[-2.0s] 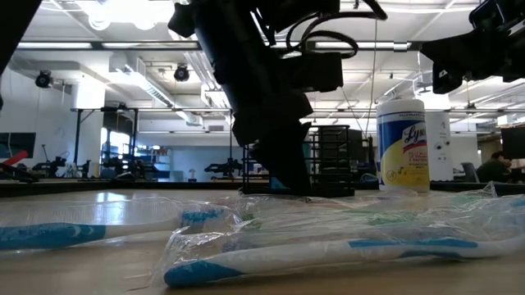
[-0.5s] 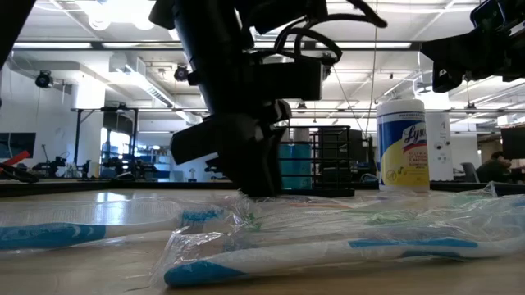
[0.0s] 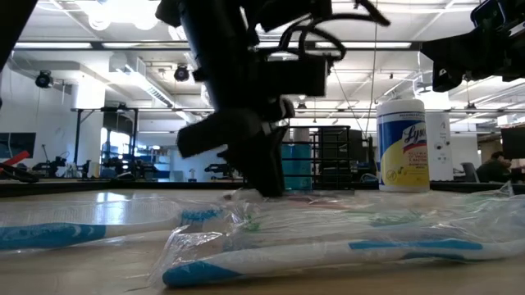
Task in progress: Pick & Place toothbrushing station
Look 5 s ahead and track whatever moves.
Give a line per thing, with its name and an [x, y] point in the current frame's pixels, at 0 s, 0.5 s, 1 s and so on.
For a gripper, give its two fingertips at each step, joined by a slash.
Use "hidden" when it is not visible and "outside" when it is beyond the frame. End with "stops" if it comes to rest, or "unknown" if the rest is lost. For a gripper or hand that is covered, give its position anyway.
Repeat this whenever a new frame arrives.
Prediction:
wrapped purple toothbrush: [300, 199] [336, 56] [223, 3] [241, 3] [258, 3] [272, 3] [276, 3] [278, 3] [326, 7] [341, 37] [333, 70]
robot's left gripper: [284, 197]/[283, 199] [298, 70]/[298, 70] outside outside outside outside outside [281, 0]/outside outside [188, 27]/[187, 27] [155, 28]/[154, 27]
robot's right gripper: [421, 47]/[421, 47] [421, 47]/[421, 47] [421, 46]/[421, 46] [425, 1]/[421, 6] outside outside outside outside outside [336, 9]/[336, 9] [328, 48]/[328, 49]

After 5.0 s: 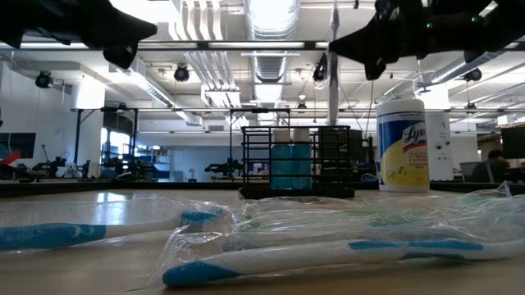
wrapped purple toothbrush: [333, 70] [326, 100] [338, 114] [327, 127] [324, 128] stops
robot's left gripper: [155, 28]/[154, 27] [155, 24]/[154, 23] [154, 25]/[154, 24] [155, 27]/[154, 26] [155, 32]/[155, 31] [155, 37]/[154, 36] [154, 53]/[154, 53] [152, 25]/[152, 25] [175, 5]/[175, 5] [201, 59]/[199, 33] [152, 152]/[135, 128]
robot's right gripper: [328, 48]/[328, 49] [320, 79]/[320, 79] [336, 95]/[336, 95] [321, 112]/[321, 112] [317, 106]/[317, 110] [361, 29]/[356, 39] [411, 32]/[411, 32] [415, 43]/[415, 43] [414, 48]/[414, 48] [414, 47]/[414, 47] [413, 38]/[413, 38]

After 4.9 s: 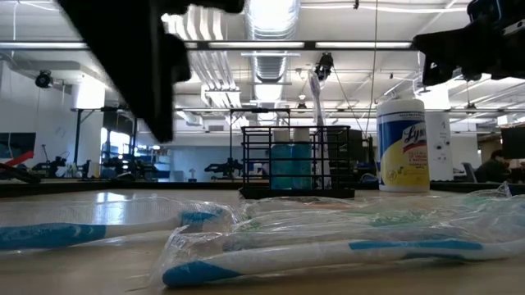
wrapped blue toothbrush: [98, 226] [98, 226] [100, 224] [115, 172] [146, 61] [148, 17] [132, 21] [130, 34] [135, 26] [173, 5] [245, 15]
robot's left gripper: [173, 133]/[156, 104] [129, 223]/[114, 212] [125, 271]/[116, 281] [176, 173]/[175, 172] outside outside [134, 21]/[134, 21] [129, 33]/[129, 33] [128, 24]/[128, 24] outside outside

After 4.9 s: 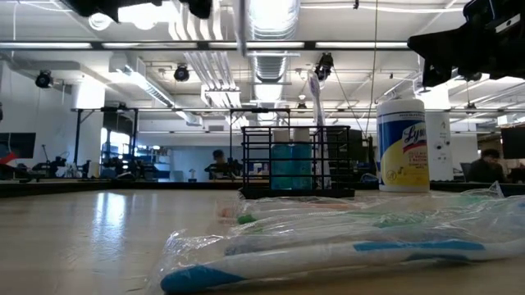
wrapped blue toothbrush: [240, 8] [263, 43] [262, 74] [262, 105] [262, 114] [262, 124] [262, 128] stops
robot's left gripper: outside [264, 24]/[264, 24] [272, 58]/[272, 58] [267, 85]/[267, 85] [262, 86]/[262, 86] [261, 98]/[261, 98] [270, 115]/[270, 115] [270, 116]/[269, 112] [251, 73]/[247, 59] [182, 22]/[181, 21] [146, 5]/[146, 4]

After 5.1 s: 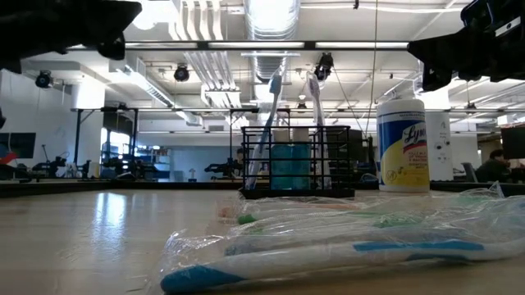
robot's left gripper: [142, 8]/[142, 8] [134, 30]/[134, 30] [137, 45]/[136, 44] [133, 42]/[133, 42] [129, 48]/[128, 47] [129, 53]/[128, 53] [116, 47]/[115, 46] [111, 64]/[110, 63] stops
robot's right gripper: [407, 47]/[407, 47] [407, 47]/[407, 47] [407, 47]/[407, 47] [402, 43]/[402, 43] [427, 51]/[427, 51] outside outside outside outside outside outside

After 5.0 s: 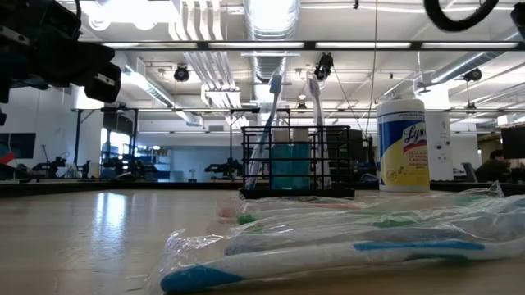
wrapped purple toothbrush: [468, 208] [468, 208] [468, 208] [468, 208] [468, 208] [468, 196] [468, 180] [430, 106] [369, 39] [341, 27] [334, 59]
robot's left gripper: [113, 67]/[112, 67] [112, 76]/[110, 75] [100, 72]/[98, 71] [100, 74]/[97, 73] [99, 76]/[97, 76] [101, 66]/[100, 65] [103, 57]/[102, 56] [113, 54]/[112, 53] [128, 59]/[126, 58] [128, 57]/[126, 56] [134, 58]/[133, 57]
robot's right gripper: outside outside outside outside outside outside outside [374, 31]/[374, 32] outside [348, 27]/[348, 27] [315, 64]/[315, 64]

